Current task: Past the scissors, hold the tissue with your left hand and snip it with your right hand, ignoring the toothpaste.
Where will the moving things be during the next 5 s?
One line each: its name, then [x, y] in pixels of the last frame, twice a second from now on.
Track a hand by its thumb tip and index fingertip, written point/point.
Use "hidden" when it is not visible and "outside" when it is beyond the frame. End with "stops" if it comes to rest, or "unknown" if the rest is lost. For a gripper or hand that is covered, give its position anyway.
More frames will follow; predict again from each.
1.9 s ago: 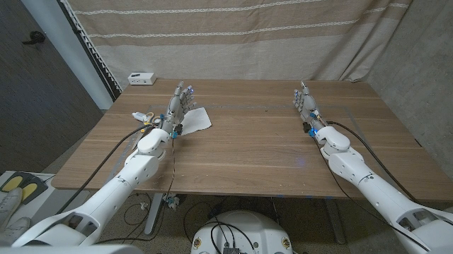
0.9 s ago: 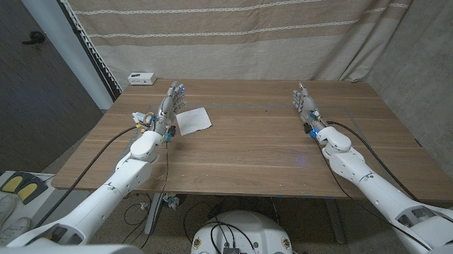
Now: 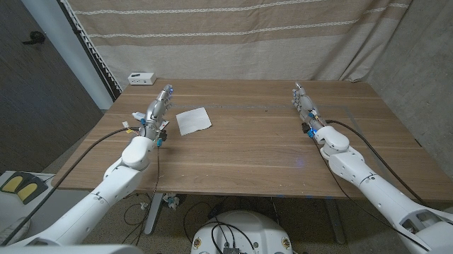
left robot hand: [168, 85]/[171, 86] [171, 87]/[168, 86] [171, 90]/[164, 87] [169, 94]/[158, 89] [167, 99]/[150, 91] [162, 101]/[144, 95] [157, 104]/[139, 100] [154, 106]/[136, 104] [150, 108]/[133, 106] [147, 110]/[129, 108] [145, 113]/[127, 111]

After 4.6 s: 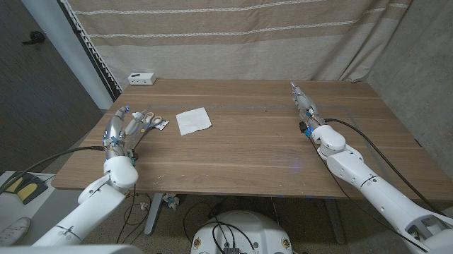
left robot hand: [146, 111]/[128, 109] [144, 113]/[127, 111] [143, 116]/[125, 114] [142, 117]/[123, 116] [142, 119]/[124, 117] [142, 121]/[124, 118] [143, 122]/[124, 118] [146, 124]/[125, 120] [148, 126]/[128, 122] [150, 127]/[130, 123] [152, 129]/[132, 123]

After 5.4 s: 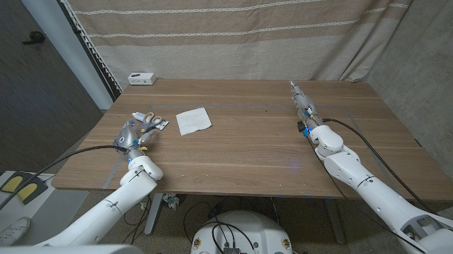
robot's left hand: [147, 127] [145, 128] [146, 128] [147, 129] [148, 129] [148, 131] [146, 133] [145, 135] [144, 135] [145, 137] [147, 138]

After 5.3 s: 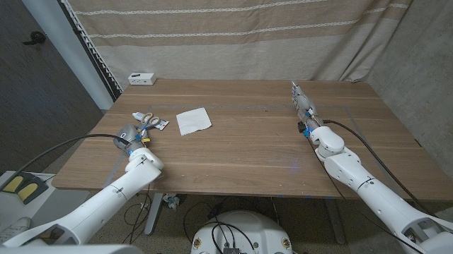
grey scissors with orange-lined handles: [145, 129] [144, 129] [142, 130] [138, 126] [133, 123] [131, 121] [131, 122] [132, 124] [133, 125] stops
left robot hand: [145, 131]/[136, 130] [144, 131]/[136, 131] [142, 131]/[135, 131] [139, 128]/[132, 127] [136, 125]/[130, 124] [135, 123]/[128, 122] [135, 124]/[129, 124] [136, 125]/[130, 125] [137, 125]/[131, 126] [138, 125]/[133, 128] [140, 124]/[136, 128]

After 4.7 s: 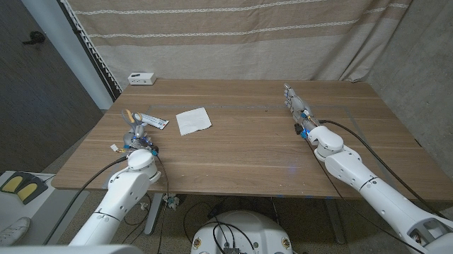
grey scissors with orange-lined handles: [135, 126] [137, 126] [142, 123] [148, 122] [159, 120] [171, 118] [181, 118] [195, 117] [210, 117] [219, 118] [226, 118]
left robot hand: [139, 126]/[133, 128] [140, 123]/[138, 128] [143, 119]/[145, 123] [149, 117]/[156, 120] [160, 114]/[168, 116] [170, 112]/[178, 114] [180, 111]/[188, 114] [192, 111]/[201, 113] [205, 110]/[215, 113] [215, 111]/[224, 114] [222, 111]/[231, 115]
right robot hand: [285, 84]/[285, 90] [284, 84]/[284, 91] [284, 83]/[283, 90] [284, 82]/[283, 90] [285, 81]/[285, 89] [285, 81]/[284, 89] [286, 82]/[285, 90] [291, 83]/[290, 89] [297, 83]/[297, 89] [302, 83]/[302, 88] [304, 81]/[304, 87]

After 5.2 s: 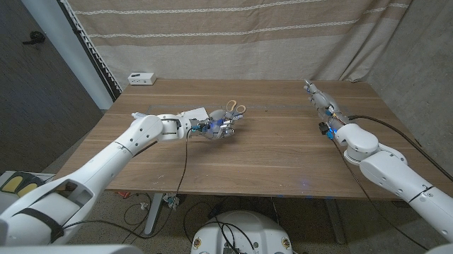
grey scissors with orange-lined handles: [229, 118] [236, 118] [241, 117] [247, 119] [251, 121] [254, 123] [256, 124] stops
left robot hand: [225, 111]/[234, 116] [232, 111]/[241, 116] [239, 111]/[247, 117] [243, 114]/[251, 119] [246, 115]/[254, 121] [249, 117]/[256, 124] [251, 118]/[258, 125] stops
right robot hand: [305, 80]/[304, 86] [303, 80]/[304, 83] [302, 85]/[299, 84] [296, 86]/[299, 83] [292, 90]/[296, 83] [291, 94]/[294, 85] [290, 97]/[291, 88] [287, 100]/[286, 90] [282, 102]/[280, 92] [278, 105]/[276, 95] [275, 108]/[273, 97]

